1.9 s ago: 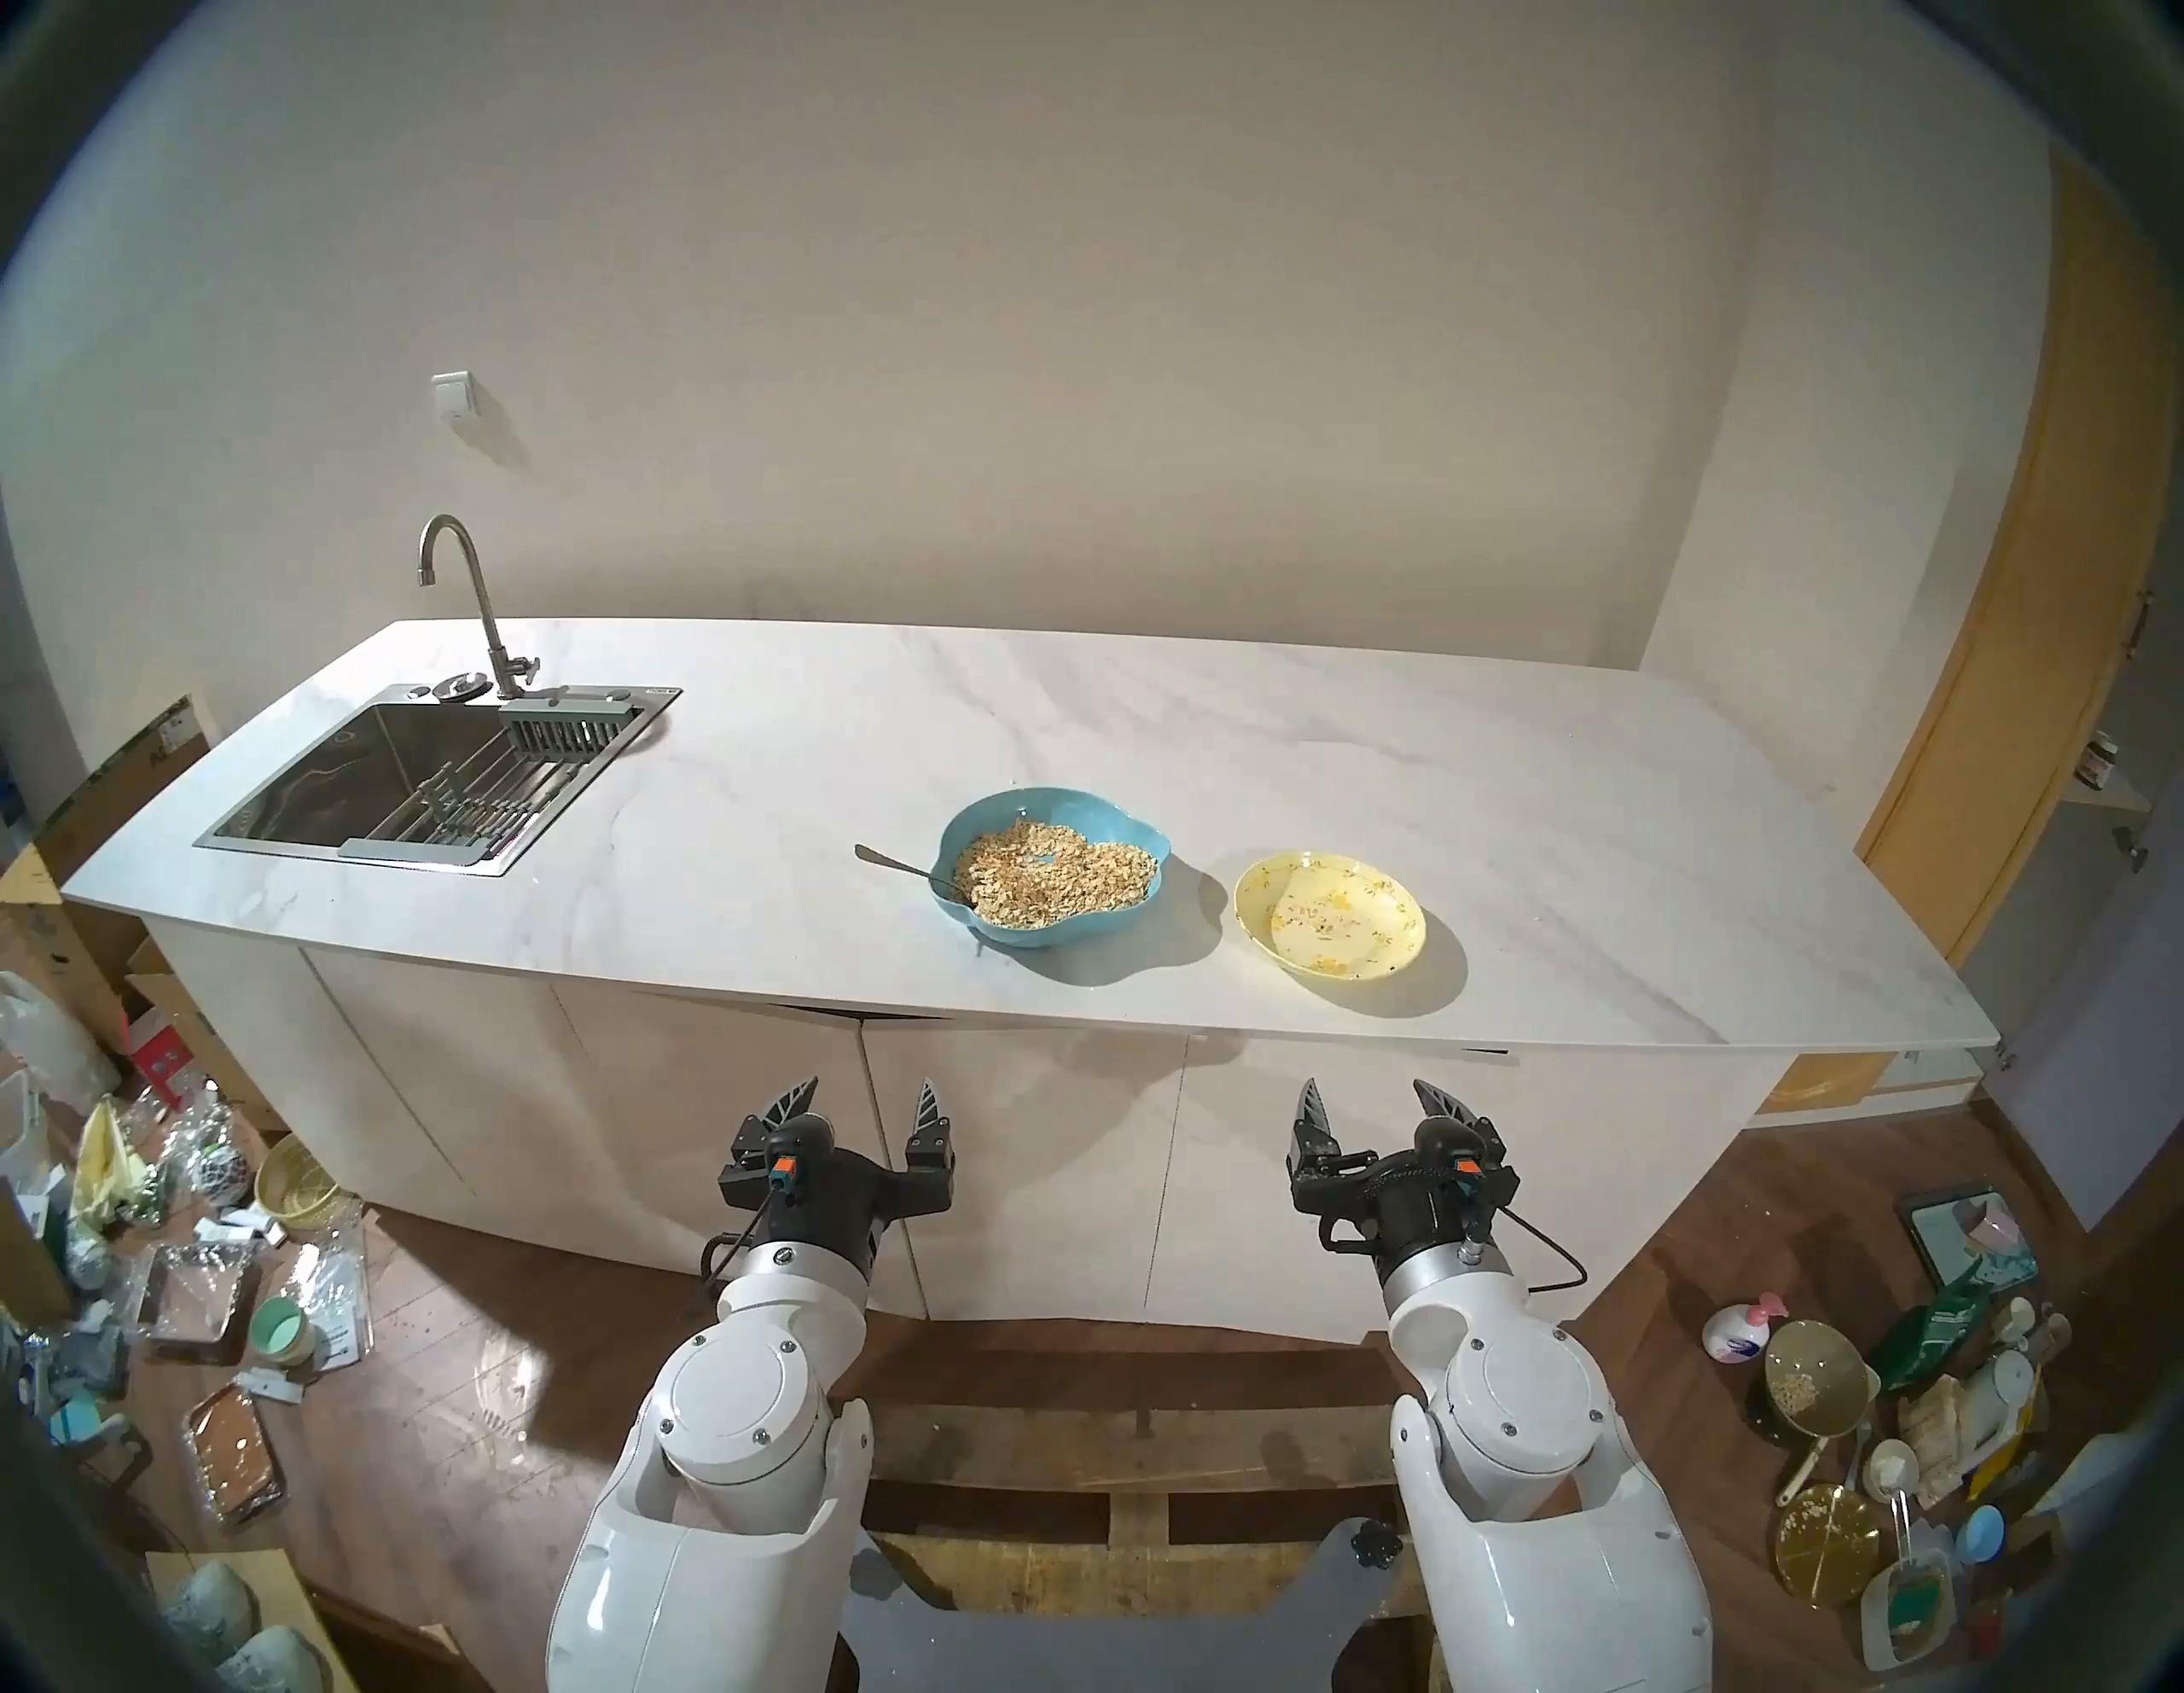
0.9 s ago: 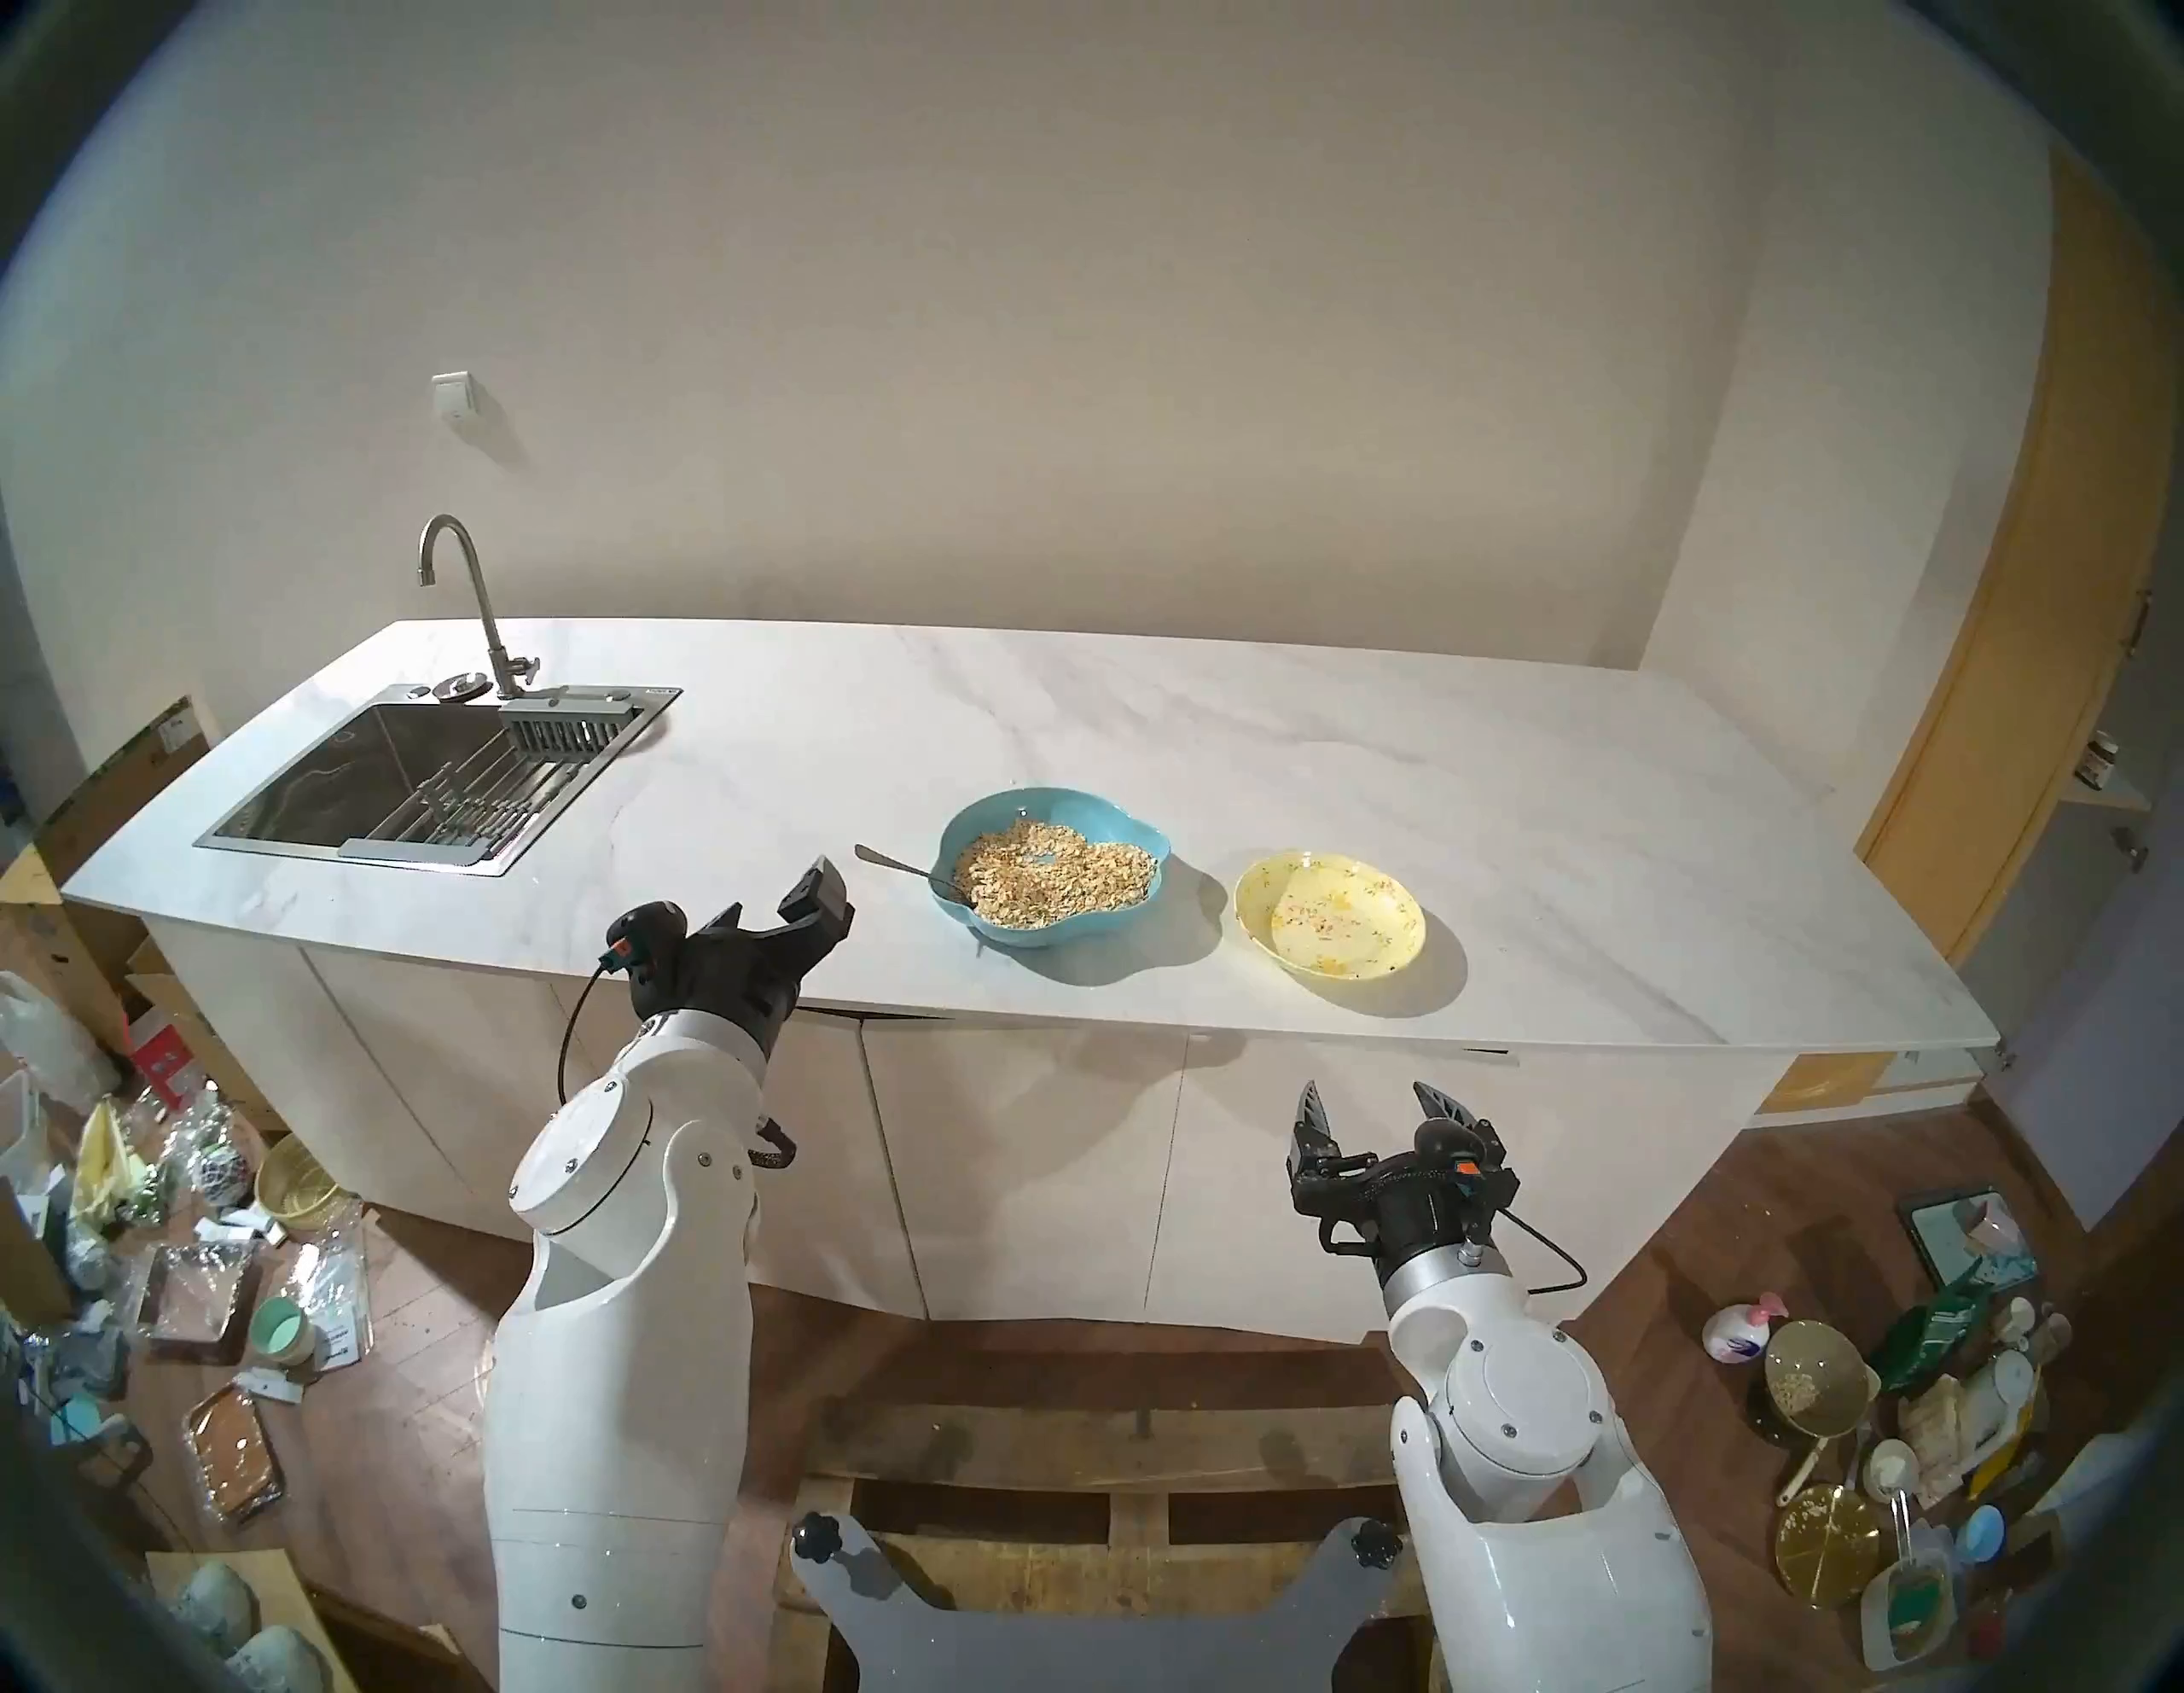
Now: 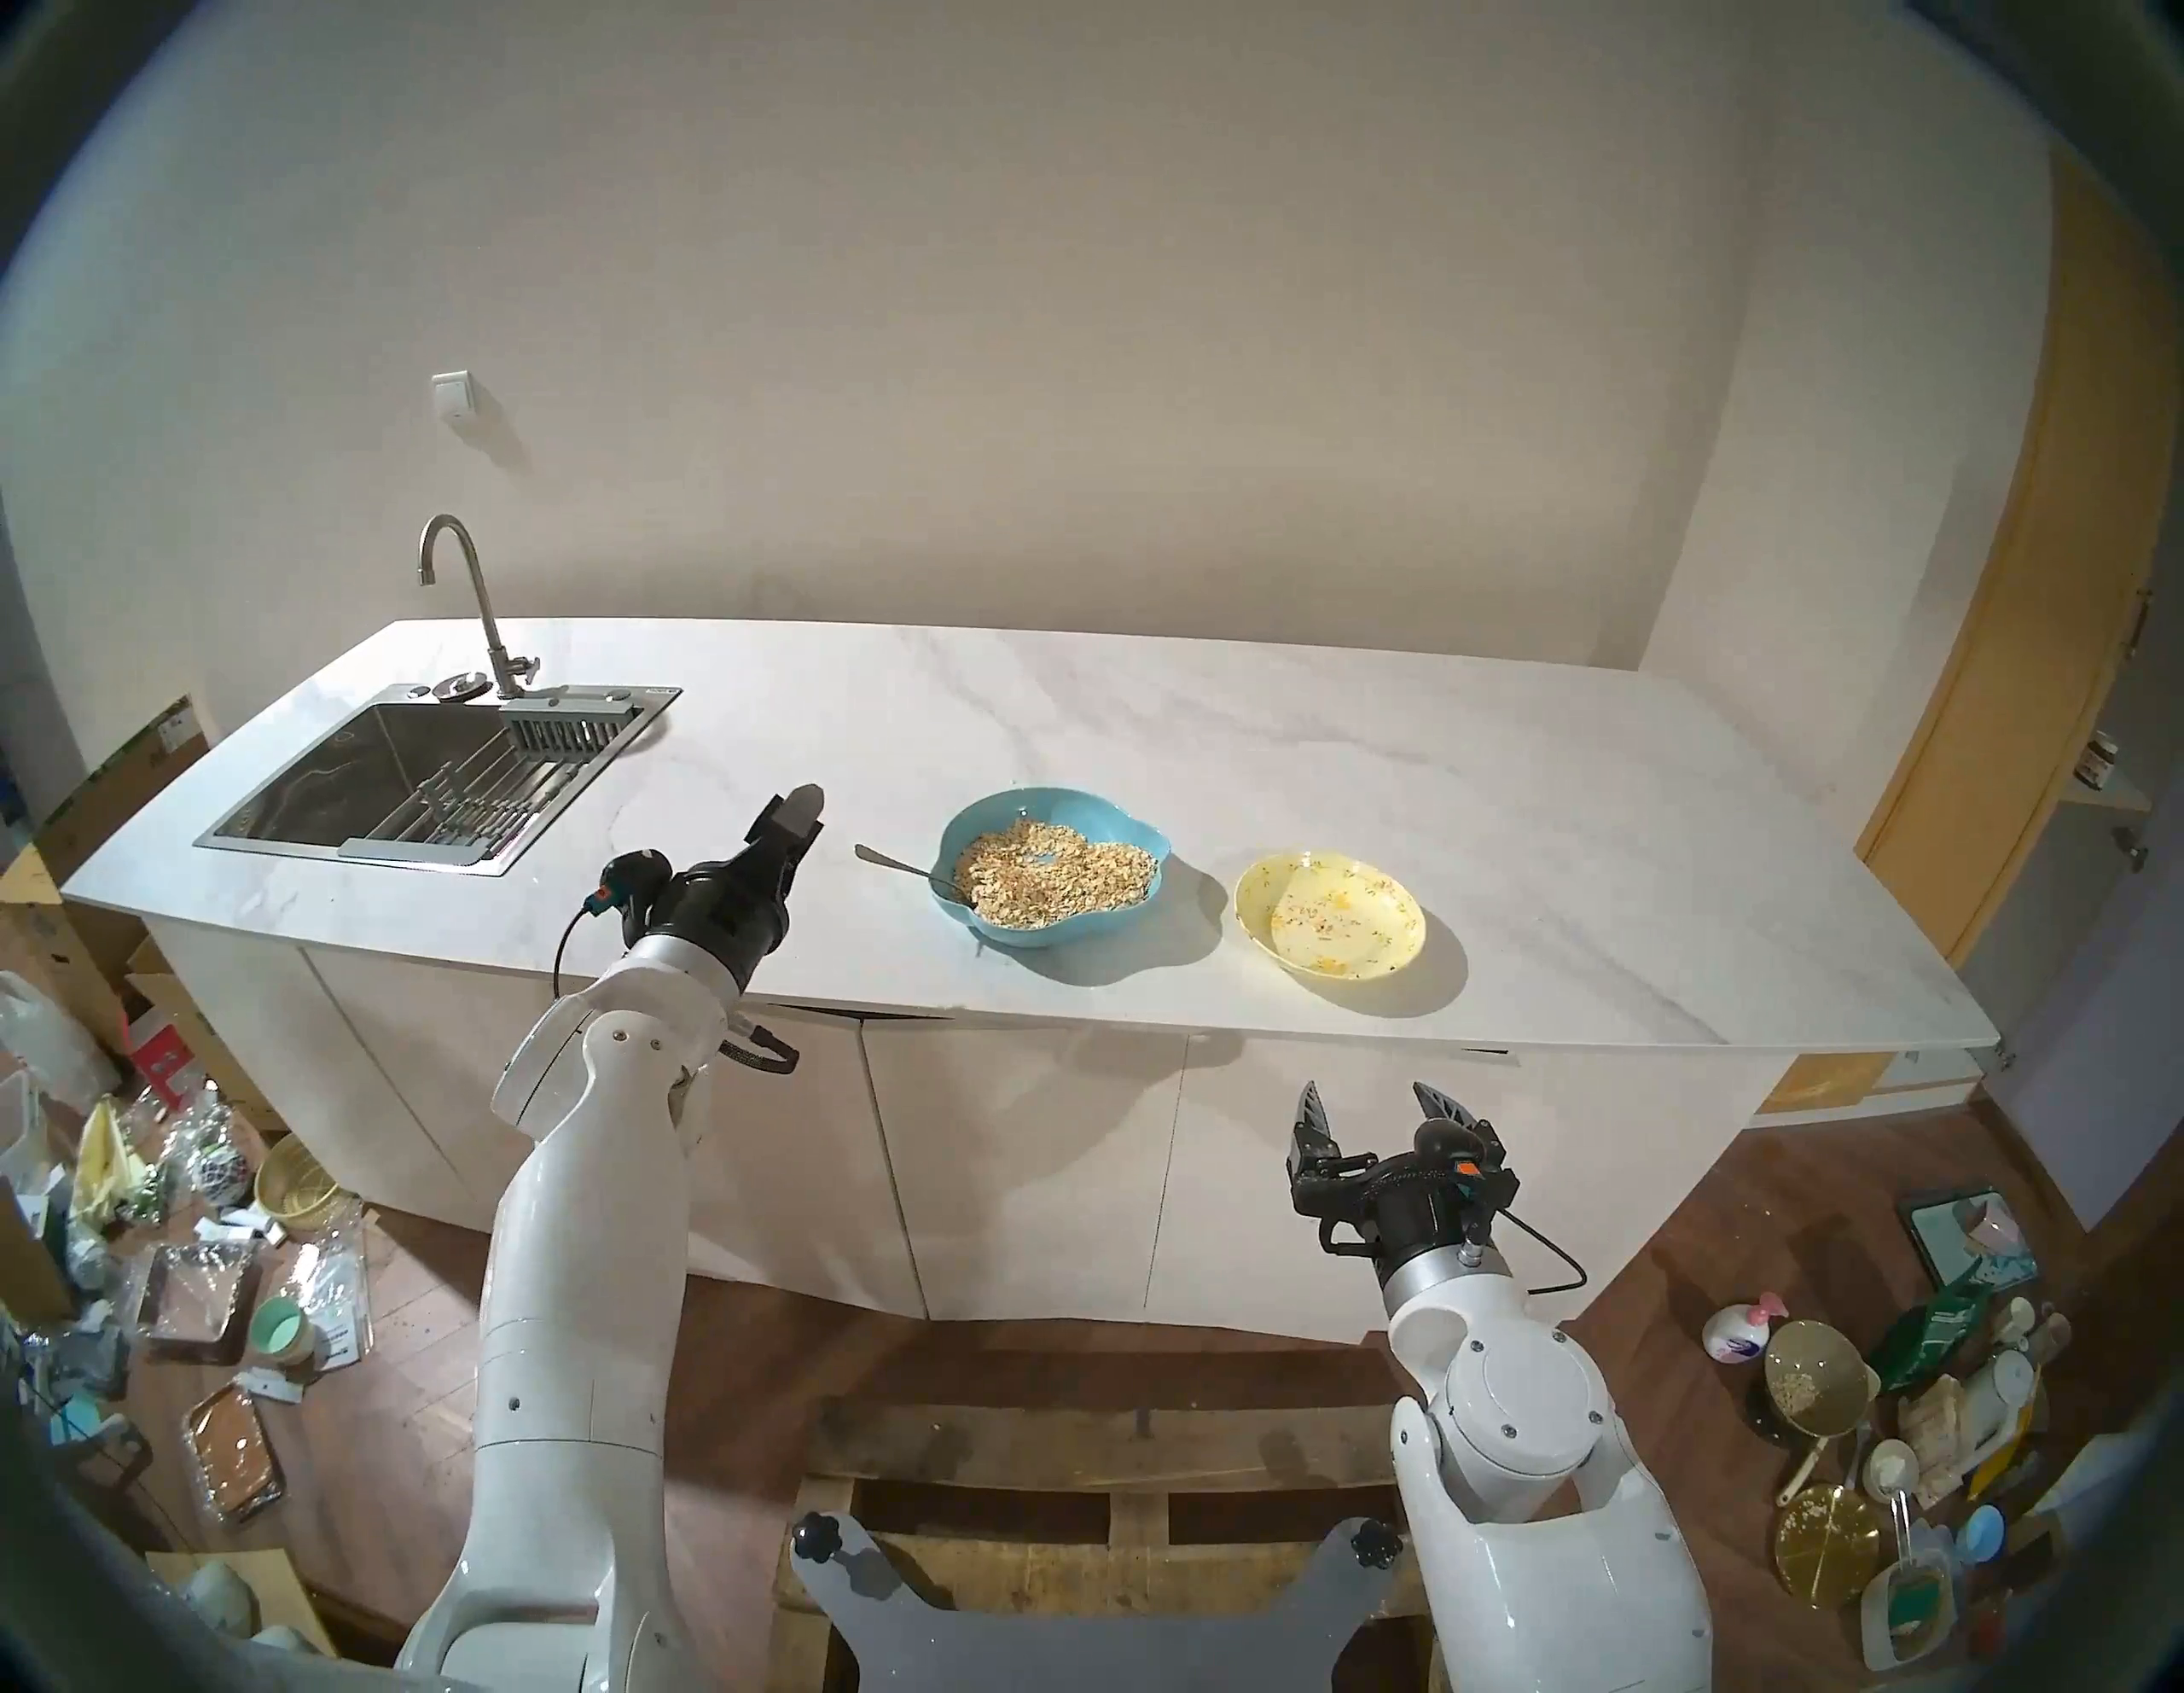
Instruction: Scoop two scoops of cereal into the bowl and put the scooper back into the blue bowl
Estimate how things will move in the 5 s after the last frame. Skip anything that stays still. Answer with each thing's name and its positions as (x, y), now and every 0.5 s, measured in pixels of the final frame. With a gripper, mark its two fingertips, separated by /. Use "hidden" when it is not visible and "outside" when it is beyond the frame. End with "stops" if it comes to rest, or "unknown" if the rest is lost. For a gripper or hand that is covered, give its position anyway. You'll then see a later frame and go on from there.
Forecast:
robot's left gripper: (772, 853)/(810, 794) (774, 862)/(805, 801) (784, 871)/(803, 808) (821, 863)/(836, 797) (820, 868)/(832, 800) (845, 880)/(856, 814) (869, 863)/(882, 797) (875, 863)/(888, 798) (857, 877)/(868, 811) (869, 879)/(883, 813) (876, 889)/(891, 824)

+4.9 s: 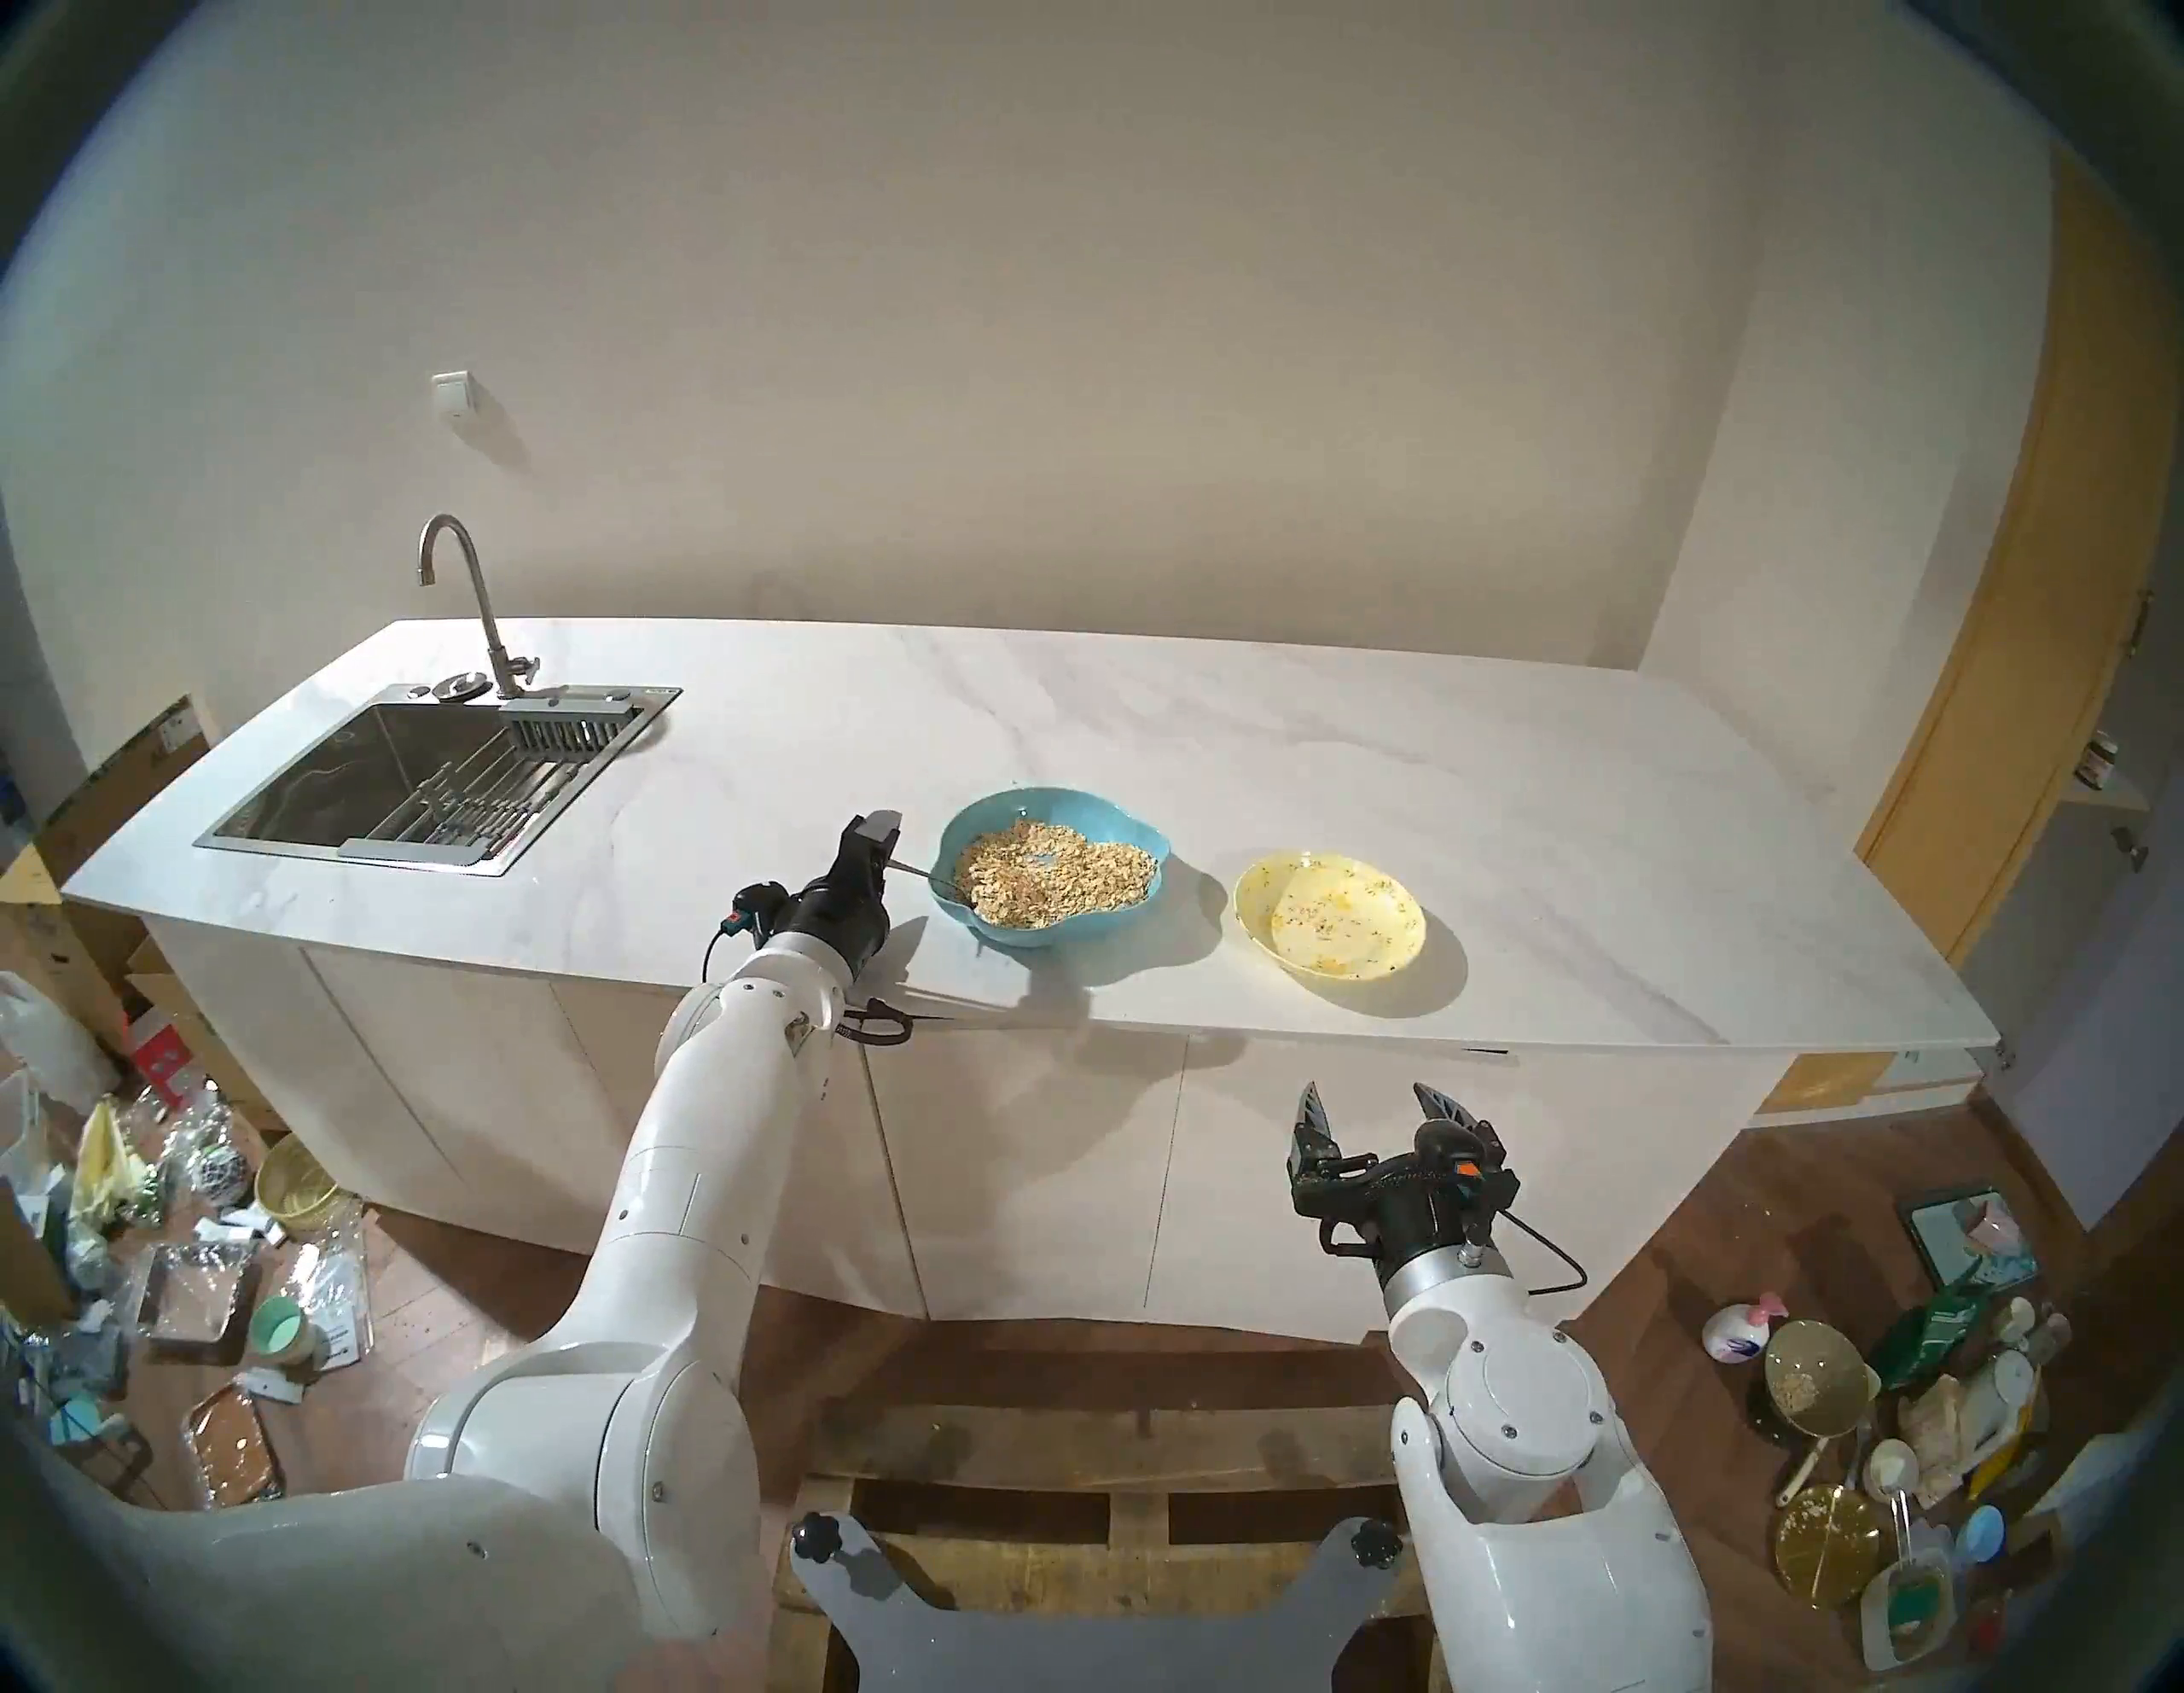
metal spoon: (921, 877) (921, 877) (926, 877) (946, 873) (950, 850) (955, 827) (959, 836) (966, 857) (986, 876) (1003, 883) (1004, 882)
robot's left gripper: (877, 888)/(892, 822) (880, 882)/(898, 818) (891, 874)/(911, 812) (900, 857)/(901, 855) (926, 857)/(928, 854) (914, 780)/(917, 779) (906, 781)/(909, 779) (920, 816)/(922, 814) (955, 856)/(958, 854) (968, 863)/(970, 861) (975, 869)/(976, 867)

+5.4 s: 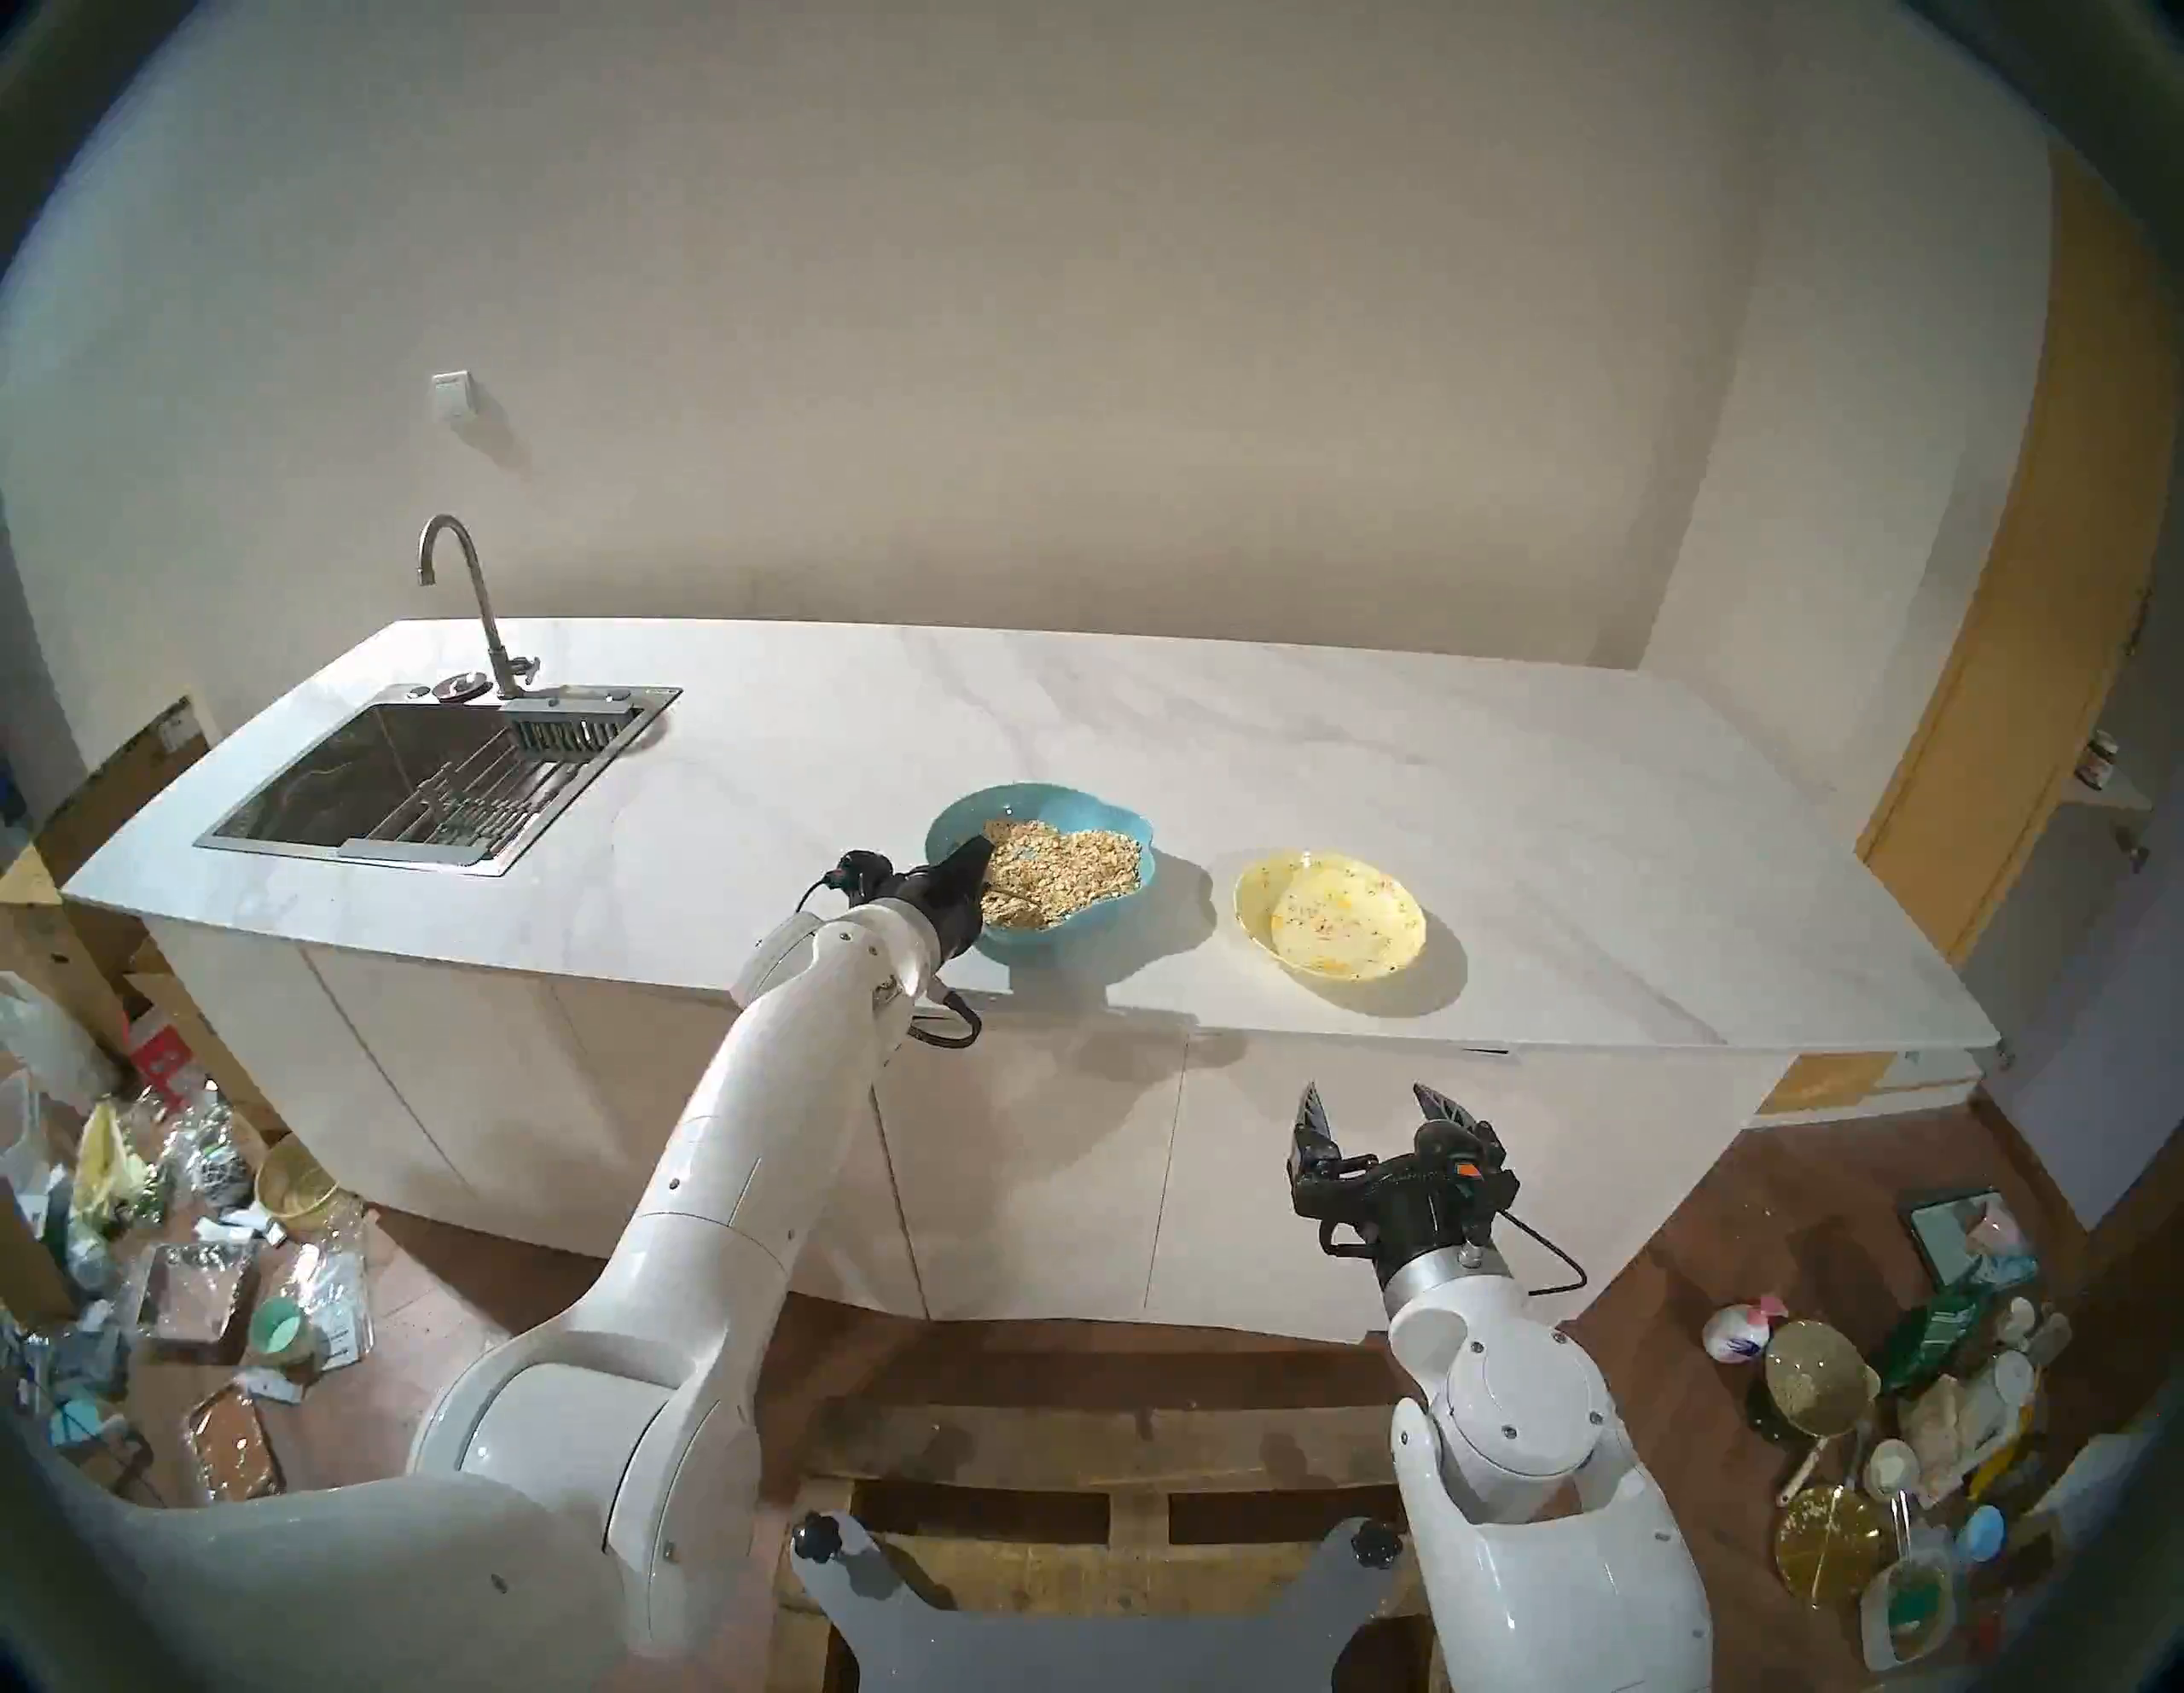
metal spoon: (1007, 884) (1003, 887) (986, 881) (966, 857) (959, 819) (986, 812) (1031, 809) (1116, 828) (1201, 848) (1287, 867) (1307, 828)
robot's left gripper: (982, 877)/(983, 875) (974, 880)/(976, 877) (953, 879)/(955, 876) (940, 851)/(941, 848) (927, 804)/(929, 802) (957, 809)/(959, 806) (1008, 807)/(1009, 804) (1119, 787)/(1120, 784) (1263, 809)/(1266, 806) (1245, 828)/(1247, 826) (1266, 777)/(1269, 776)

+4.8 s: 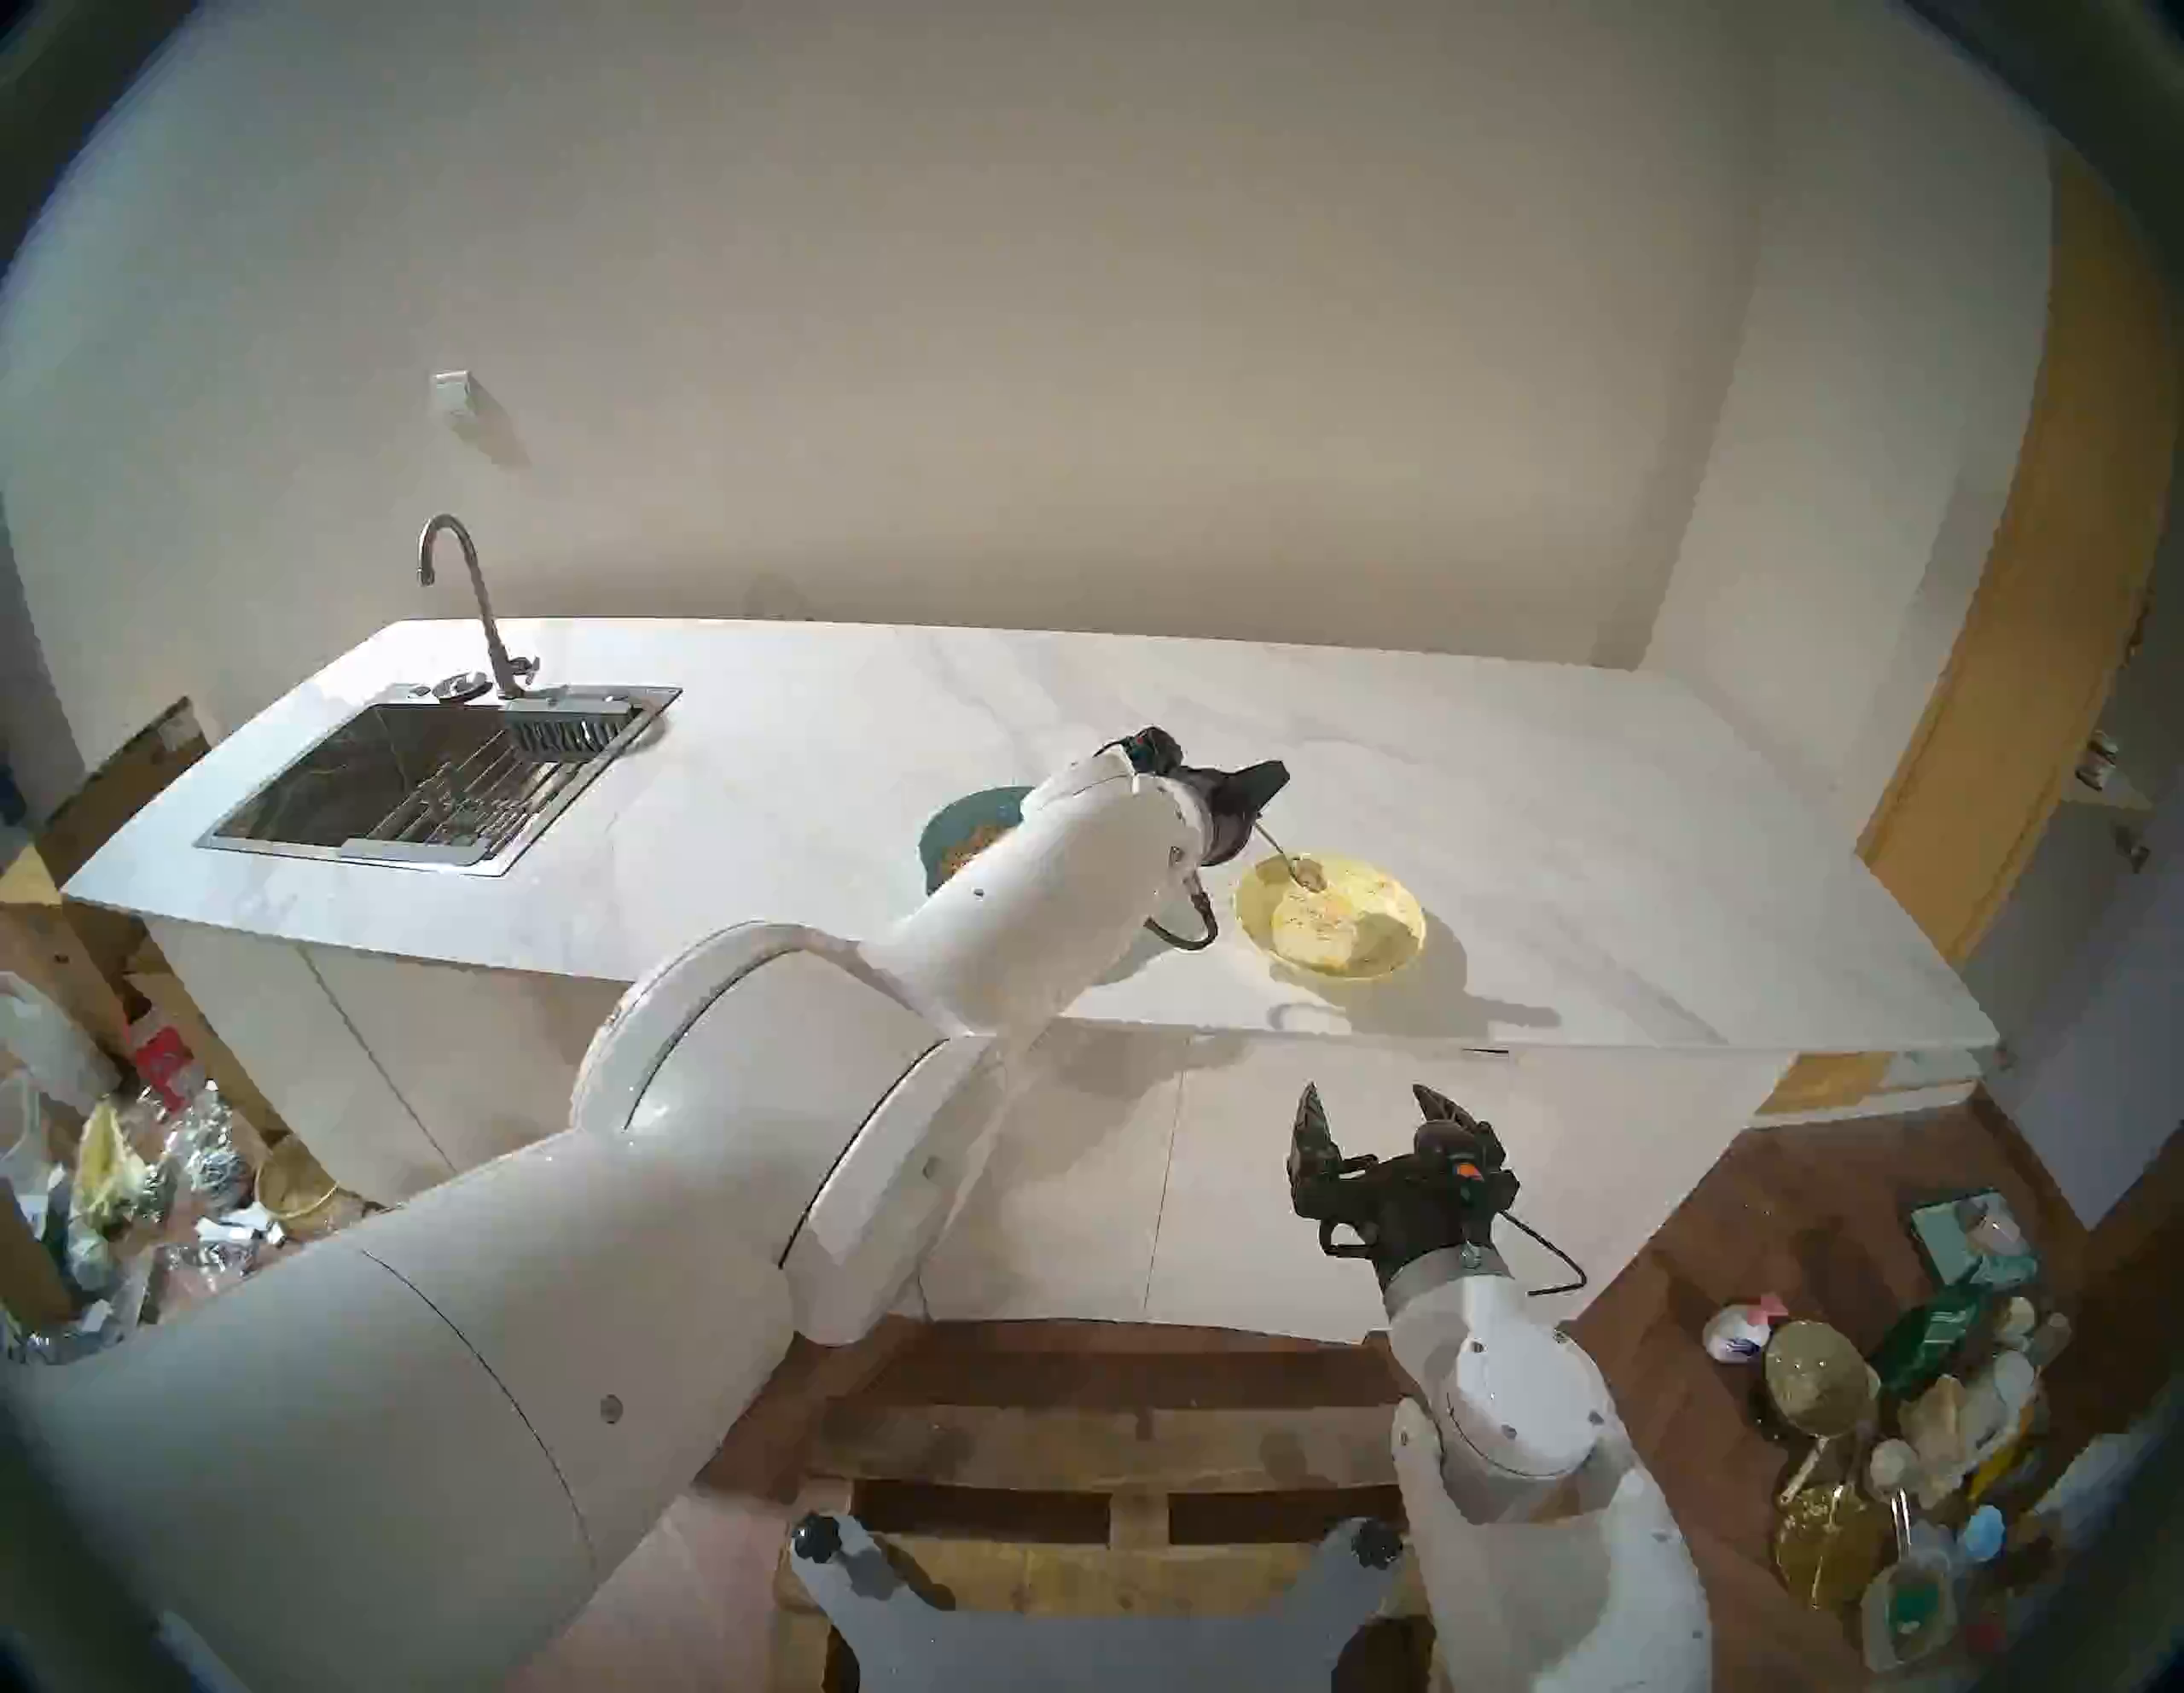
metal spoon: (1287, 857) (1338, 785) (1351, 778) (1306, 806) (1274, 808) (1207, 816) (1120, 819) (1032, 821) (969, 827) (945, 839) (939, 831)
robot's left gripper: (1254, 803)/(1257, 801) (1304, 727)/(1307, 726) (1322, 708)/(1326, 707) (1279, 739)/(1282, 738) (1230, 746)/(1233, 744) (1169, 771)/(1171, 768) (1072, 729)/(1074, 726) (957, 752)/(959, 749) (903, 792)/(905, 789) (877, 807)/(879, 804) (889, 792)/(892, 789)

